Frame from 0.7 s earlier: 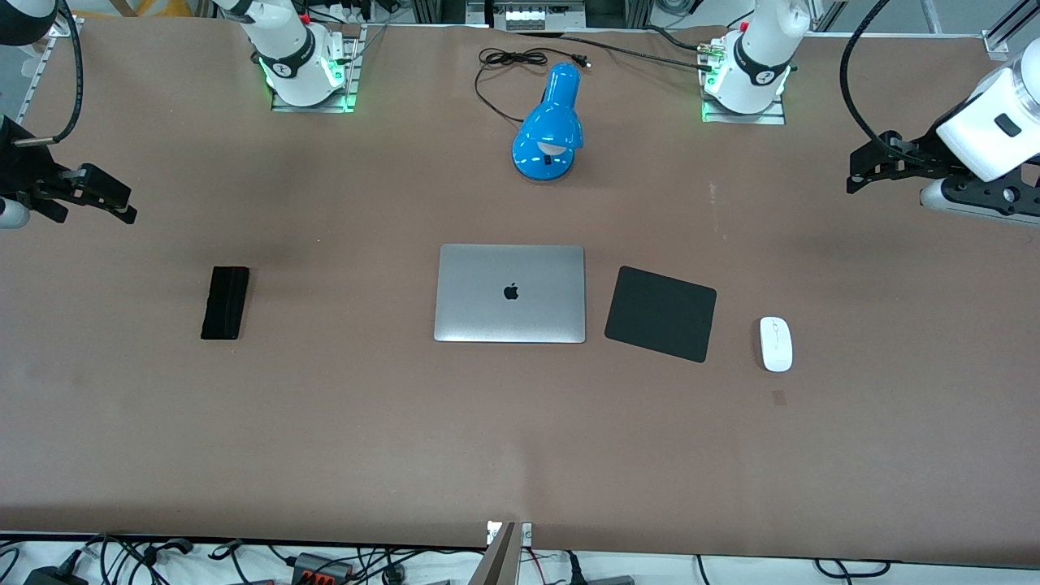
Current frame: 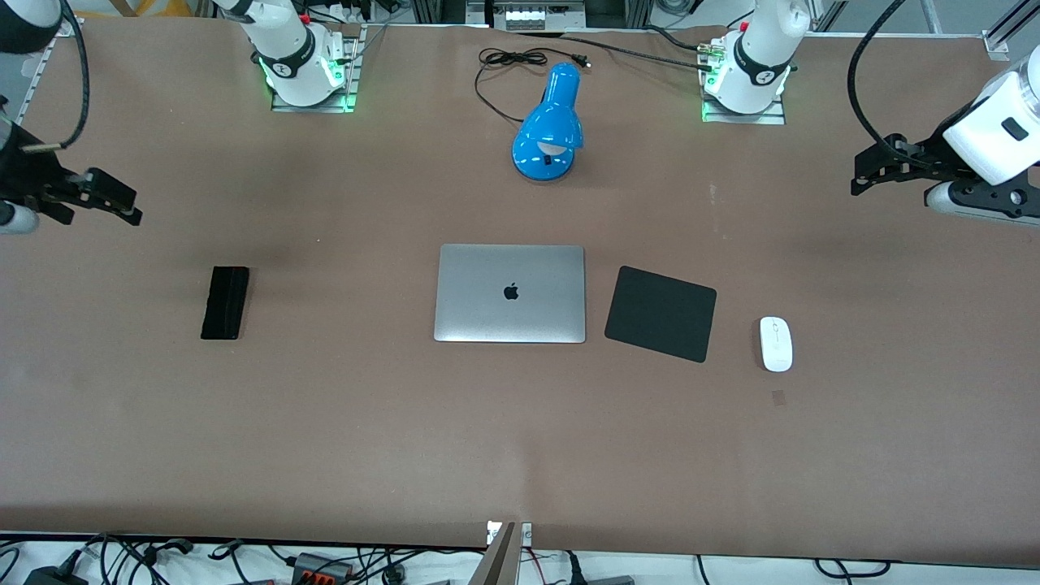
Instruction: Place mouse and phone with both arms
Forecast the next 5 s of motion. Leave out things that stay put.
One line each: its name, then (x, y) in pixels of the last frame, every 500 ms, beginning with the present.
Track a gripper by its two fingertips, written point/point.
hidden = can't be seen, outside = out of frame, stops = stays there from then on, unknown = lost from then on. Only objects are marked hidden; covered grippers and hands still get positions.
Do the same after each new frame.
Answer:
black phone: (226, 302) (226, 302) (226, 302) (226, 302) (226, 302) (227, 302) (228, 303) (235, 307) (264, 316) (338, 313) (382, 305)
white computer mouse: (777, 343) (777, 343) (777, 343) (777, 343) (777, 343) (776, 342) (755, 332) (703, 313) (660, 302) stops
robot's left gripper: (853, 189)/(920, 200) (821, 234)/(881, 242) (761, 293)/(808, 300) (757, 324)/(803, 330) (761, 339)/(805, 346) (749, 335)/(790, 342) (750, 330)/(777, 335) (677, 303)/(703, 311) (642, 293)/(668, 298) (661, 292)/(703, 299) (749, 233)/(804, 240)
robot's right gripper: (73, 219)/(135, 219) (125, 250)/(179, 251) (164, 295)/(211, 298) (185, 299)/(227, 303) (202, 298)/(240, 304) (210, 297)/(248, 303) (211, 297)/(248, 303) (213, 299)/(245, 303) (238, 315)/(272, 315) (332, 309)/(367, 309) (367, 300)/(401, 301)

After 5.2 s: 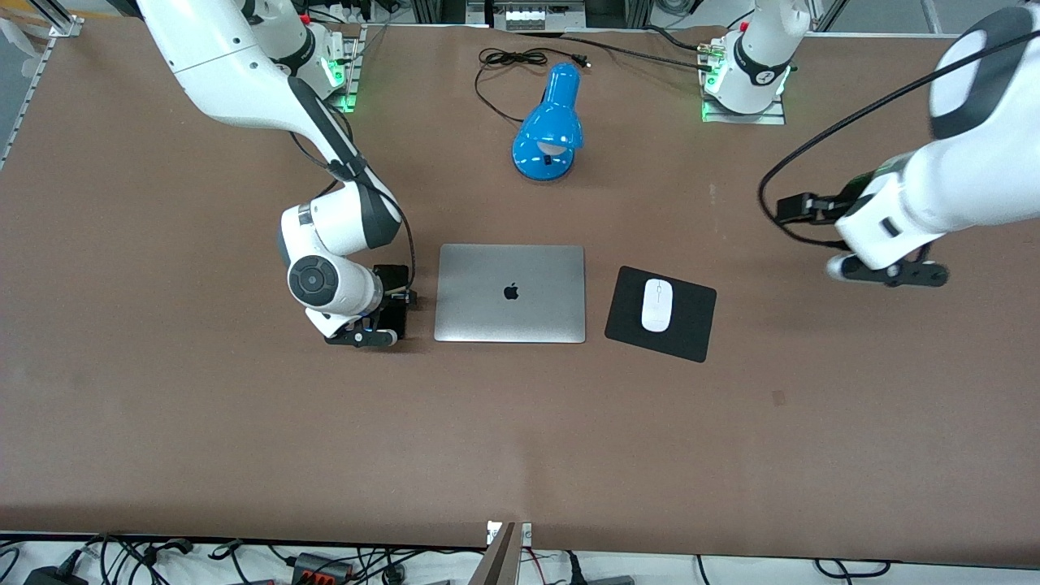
robot's left gripper: (778, 219)/(836, 224) (809, 209)/(870, 210) (821, 212)/(882, 212) (829, 199)/(889, 196) (843, 197)/(905, 194) (841, 192)/(904, 197) (834, 185)/(898, 195) stops
robot's right gripper: (371, 299)/(404, 300) (378, 298)/(411, 296) (370, 305)/(411, 304) (295, 310)/(345, 311) (179, 297)/(234, 304) (50, 284)/(116, 288) (39, 264)/(108, 265) (76, 225)/(138, 226) (77, 224)/(139, 226) (78, 223)/(140, 224) (72, 215)/(134, 217)

